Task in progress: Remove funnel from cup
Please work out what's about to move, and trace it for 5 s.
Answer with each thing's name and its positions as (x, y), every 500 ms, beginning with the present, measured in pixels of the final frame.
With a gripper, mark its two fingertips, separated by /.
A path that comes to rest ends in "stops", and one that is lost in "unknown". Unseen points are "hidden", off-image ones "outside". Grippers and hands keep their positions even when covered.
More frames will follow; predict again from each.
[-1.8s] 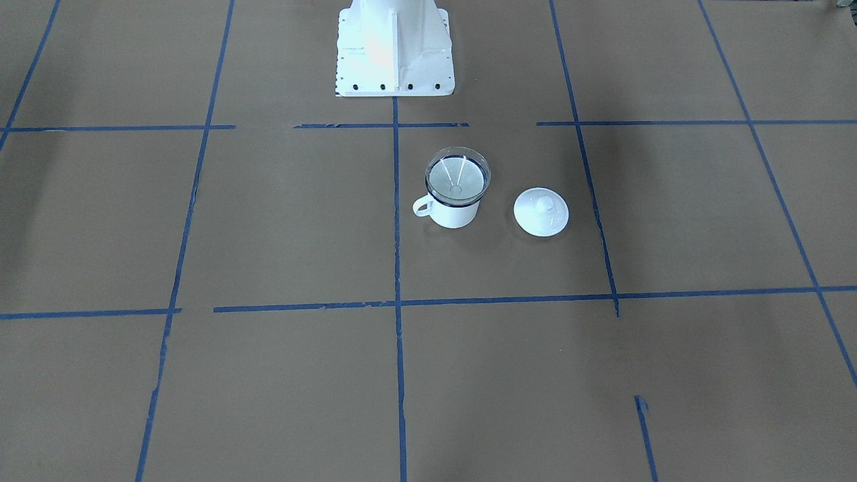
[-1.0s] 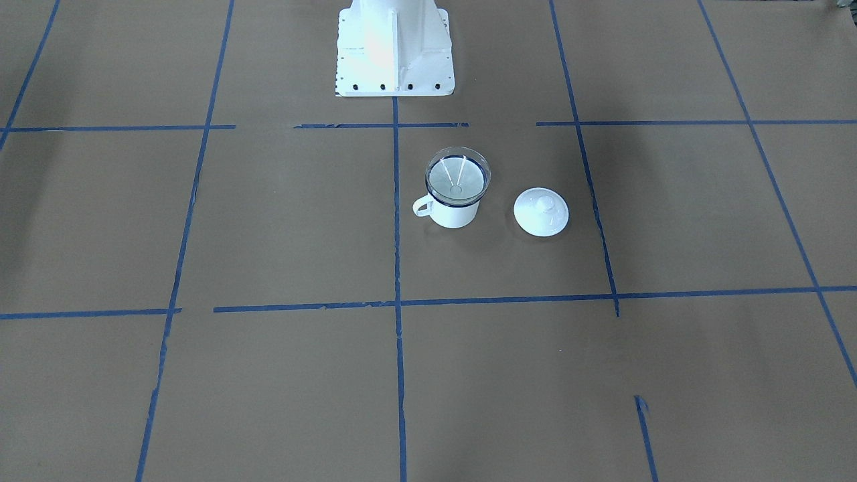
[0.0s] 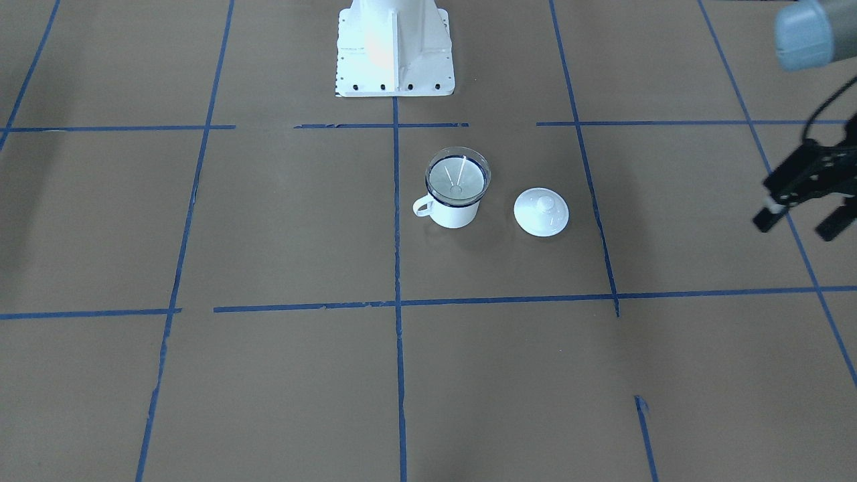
clear plastic funnel: (458, 179) (458, 179) (458, 179) (458, 179) (458, 179) (458, 179) (459, 167) (466, 157) (488, 173) (523, 239) (561, 322)
robot's left gripper: (826, 235)/(767, 226) (578, 204)/(525, 196) (474, 172)/(420, 179) (458, 181)/(410, 194) (452, 182)/(410, 193) (444, 181)/(411, 189) (426, 182)/(424, 182) (430, 144)/(428, 144) (462, 157)/(460, 157) (511, 249)/(510, 250) (566, 357)/(566, 358)

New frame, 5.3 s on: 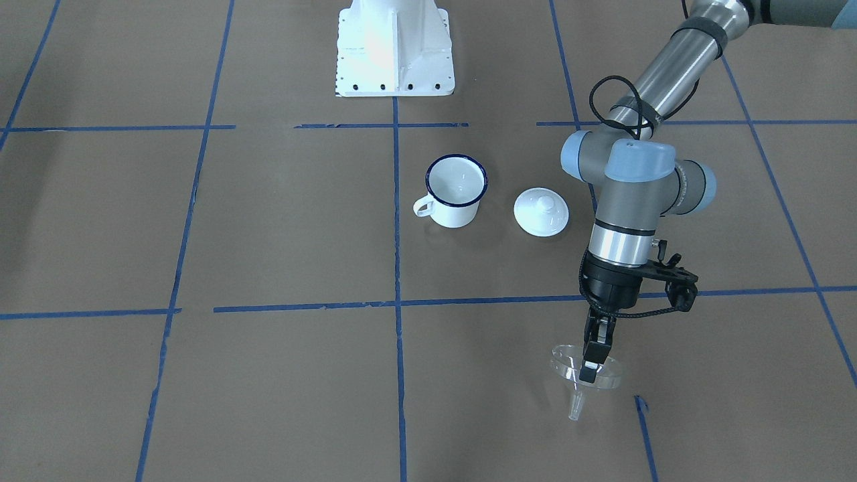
robot's left gripper: (586, 380)/(586, 381) (587, 383)/(587, 384) (584, 375)/(583, 388) (580, 341)/(555, 360) (568, 271)/(521, 275) (581, 226)/(530, 226) (611, 203)/(557, 207) (600, 193)/(550, 194) (582, 186)/(536, 189) (578, 205)/(533, 208) (568, 206)/(525, 209)

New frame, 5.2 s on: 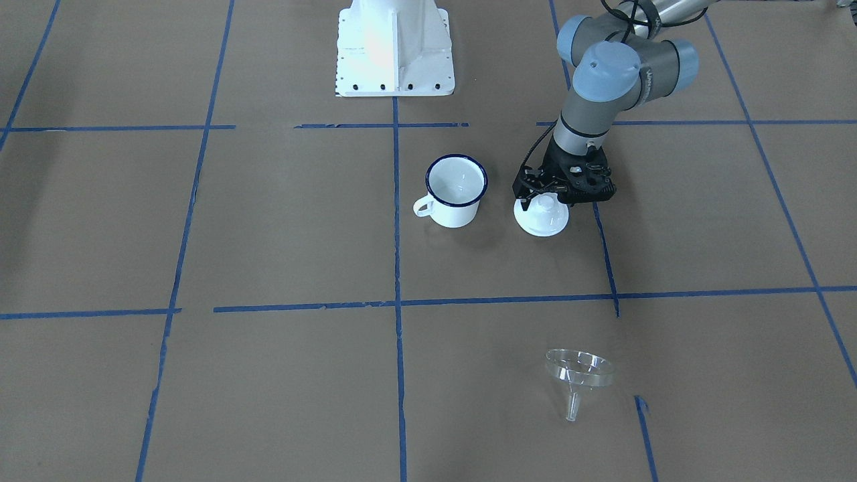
white round lid: (541, 212) (539, 212) (526, 197) (504, 169) (476, 169) (455, 176) stops
robot's left gripper: (566, 206)/(525, 209) (552, 209)/(534, 210) (550, 199)/(534, 200) (525, 158)/(506, 161) (473, 161)/(454, 166) (466, 166)/(448, 171) (470, 169)/(452, 174) (470, 171)/(453, 175) (469, 172)/(452, 176) (470, 173)/(451, 177) (496, 162)/(447, 169)

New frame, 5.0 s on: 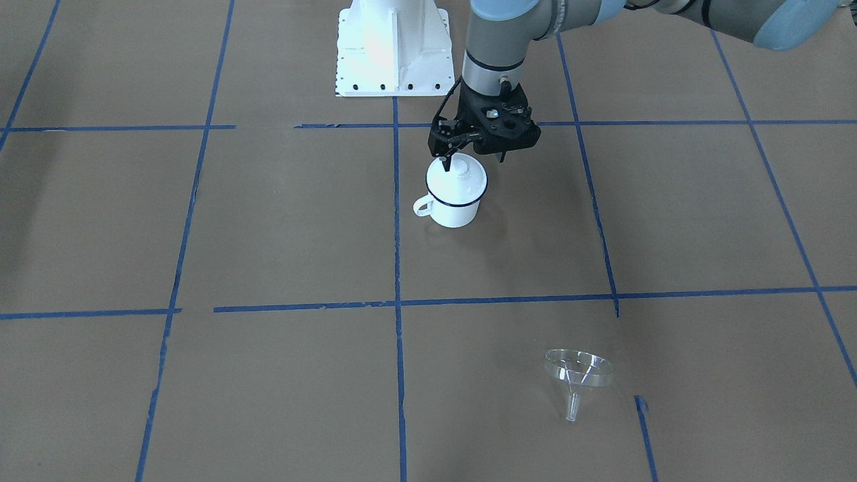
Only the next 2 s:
robot's left gripper: (498, 162)/(449, 169) (640, 186)/(584, 186) outside/(821, 194) outside outside

